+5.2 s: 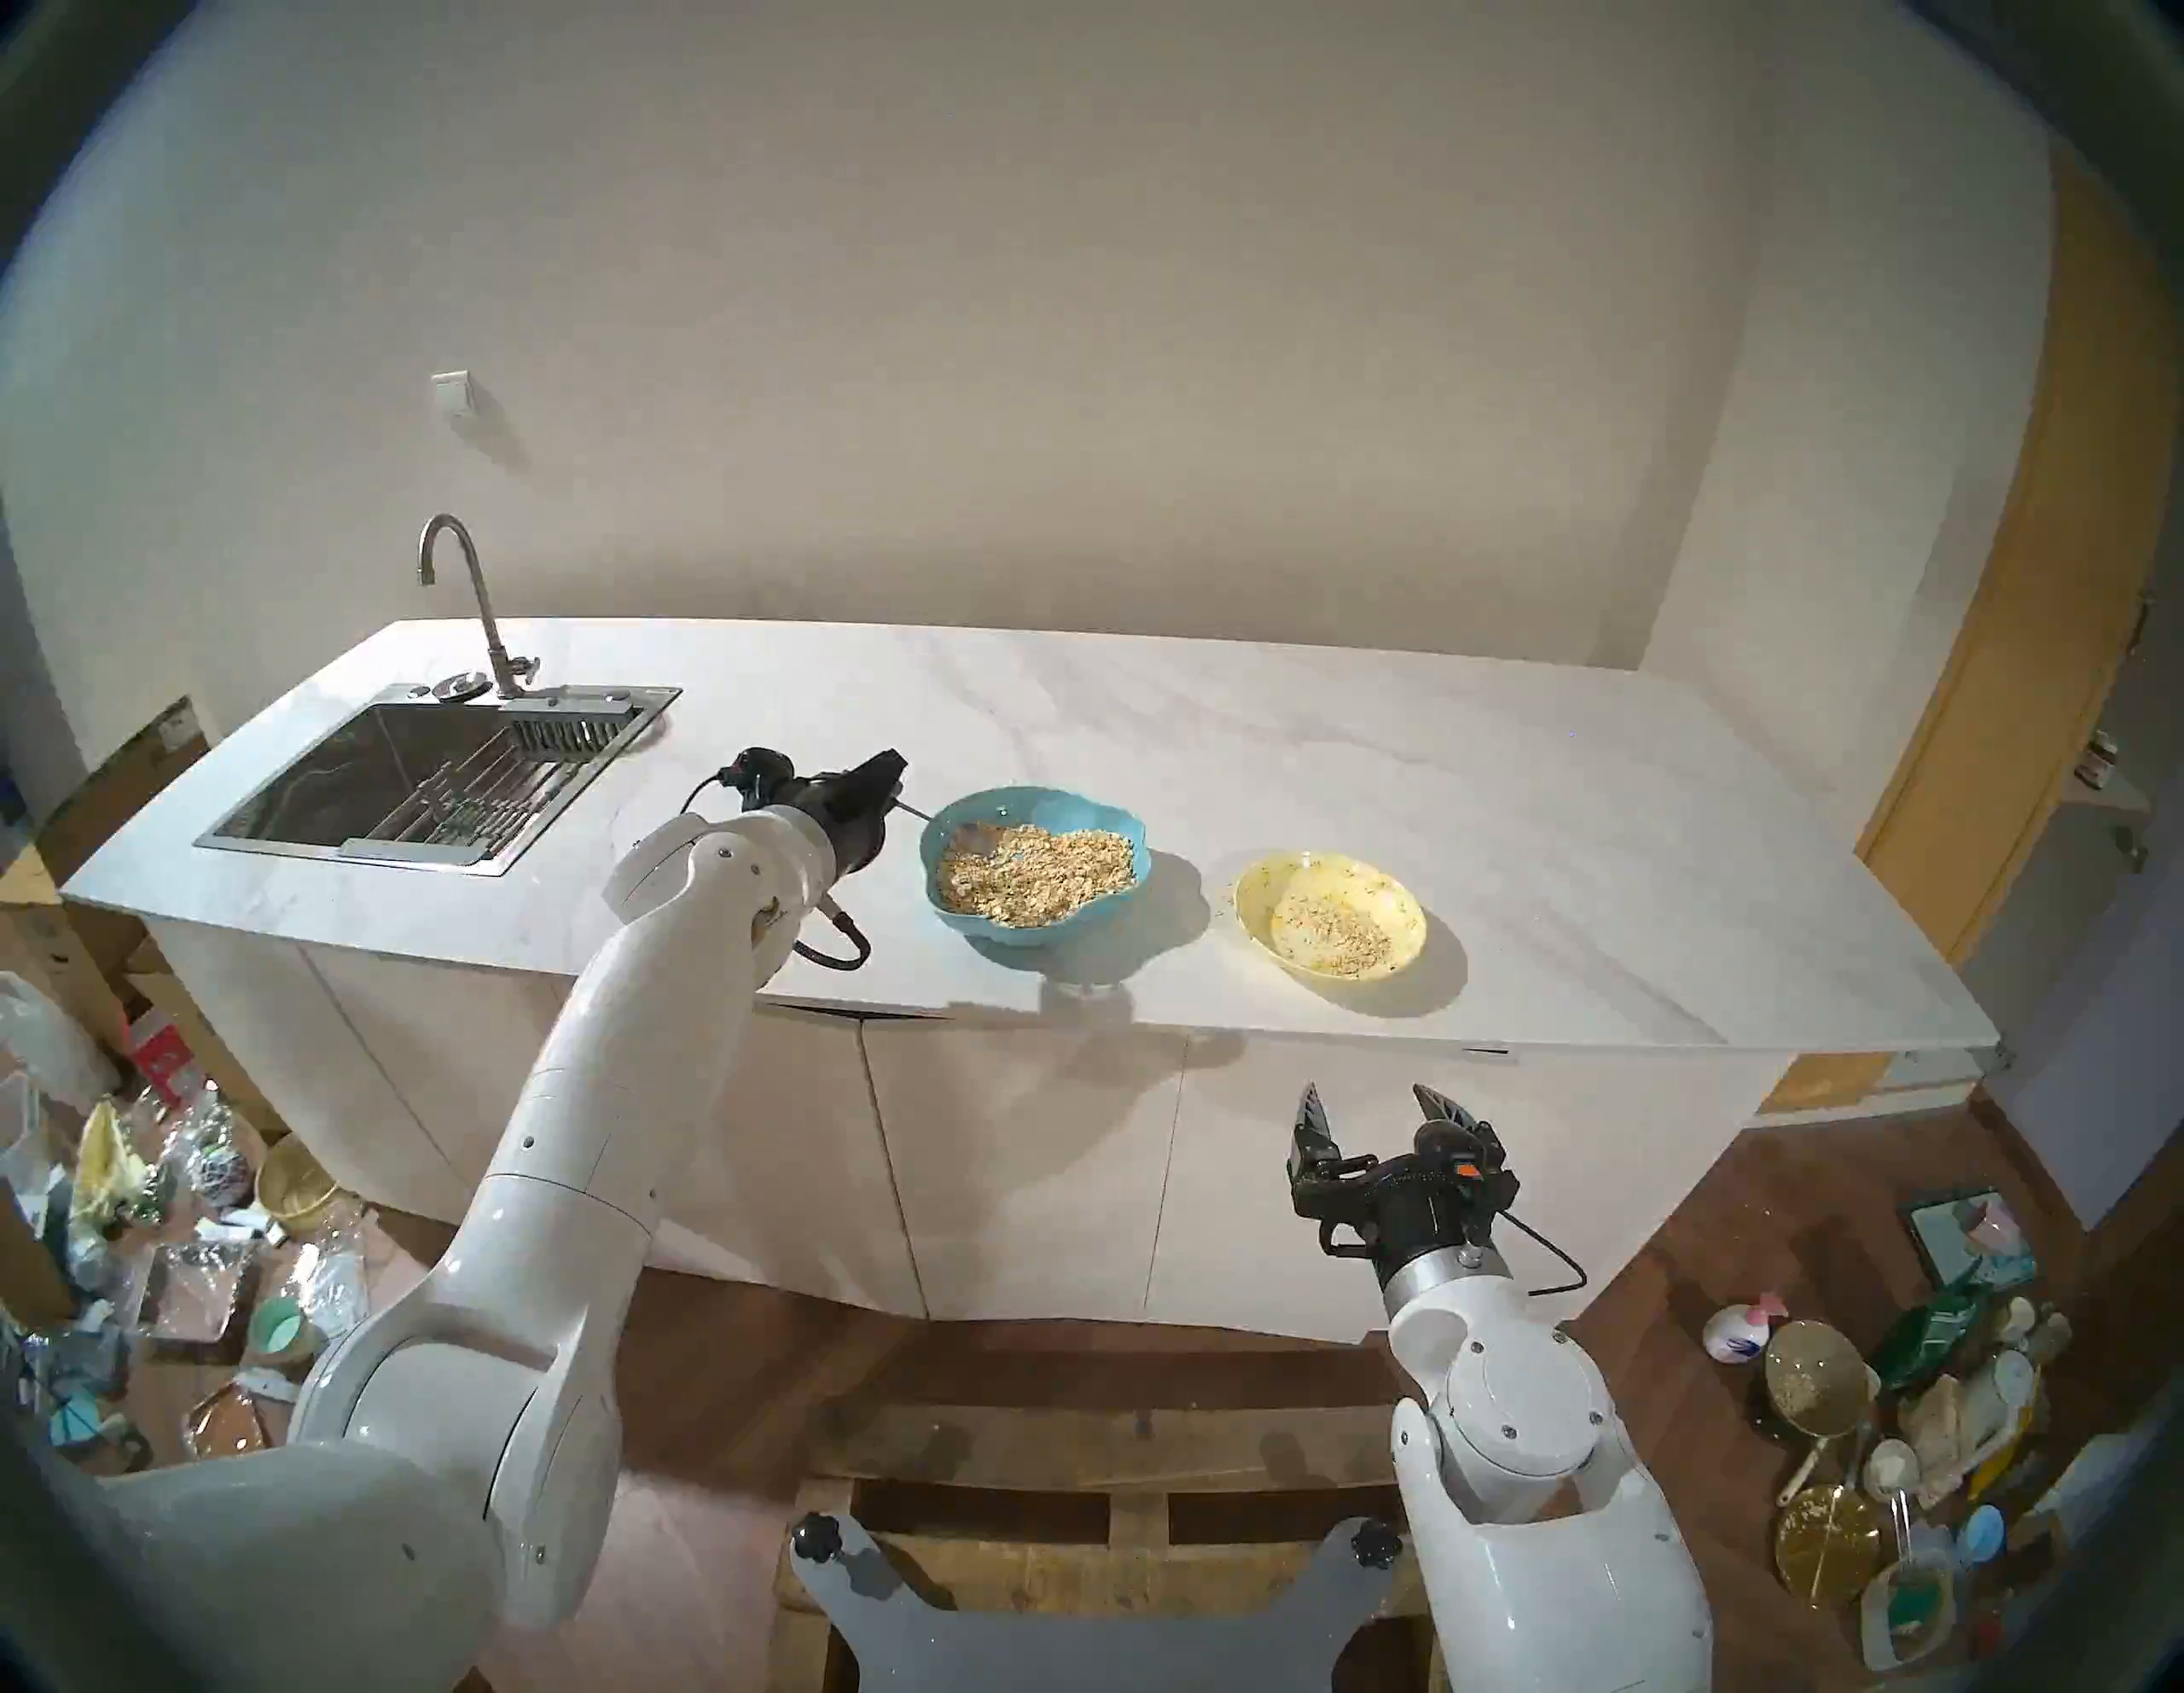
metal spoon: (942, 823) (942, 823) (942, 823) (950, 819) (957, 819) (967, 834) (977, 853) (987, 862) (997, 868) stops
robot's left gripper: (889, 786)/(891, 784) (872, 788)/(875, 786) (886, 792)/(888, 790) (901, 788)/(903, 786) (900, 782)/(903, 780) (924, 800)/(926, 798) (928, 819)/(930, 816) (950, 841)/(952, 839) (976, 849)/(978, 846) (976, 846)/(977, 844) (975, 865)/(977, 862)

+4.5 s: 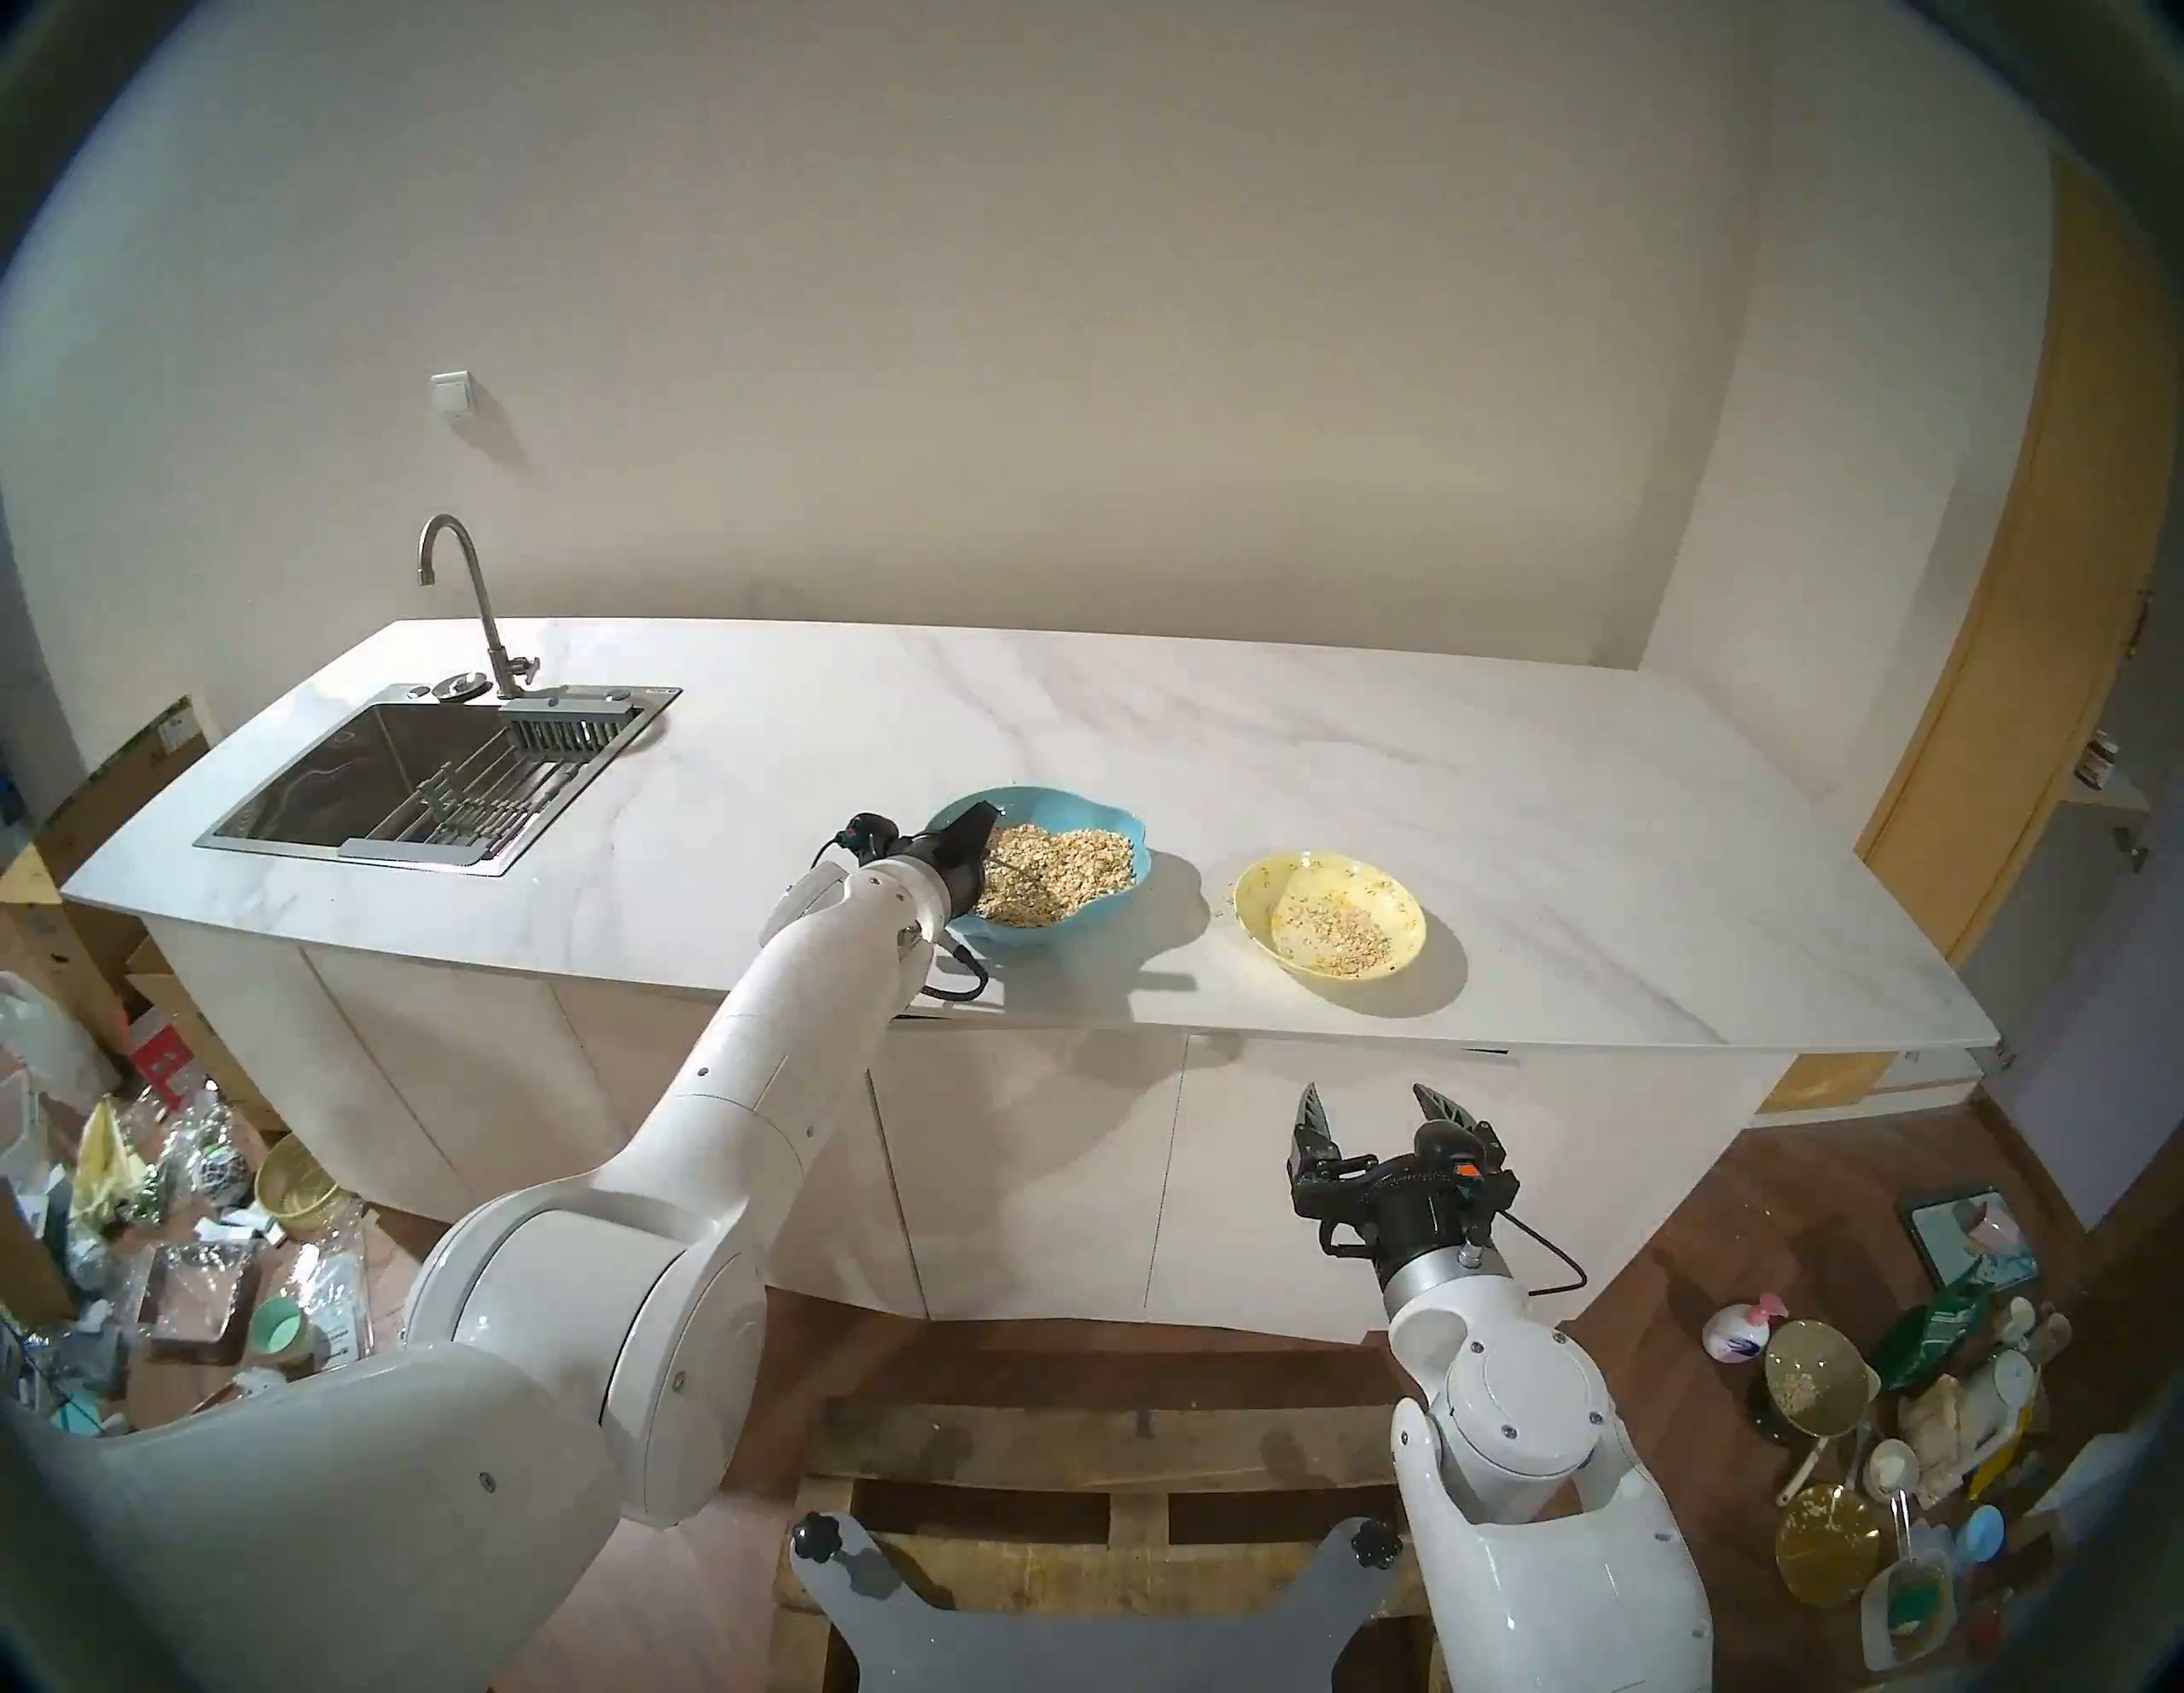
metal spoon: (1007, 874) (1005, 871) (1004, 869) (1006, 861) (1011, 849) (1027, 835) (1080, 820) (1188, 817) (1243, 853) (1277, 860) (1277, 795)
robot's left gripper: (976, 846)/(977, 844) (975, 865)/(977, 862) (980, 866)/(981, 863) (983, 852)/(984, 849) (979, 840)/(980, 837) (989, 822)/(990, 819) (1037, 807)/(1039, 804) (1136, 791)/(1138, 788) (1232, 849)/(1234, 847) (1226, 809)/(1229, 807) (1277, 741)/(1280, 739)

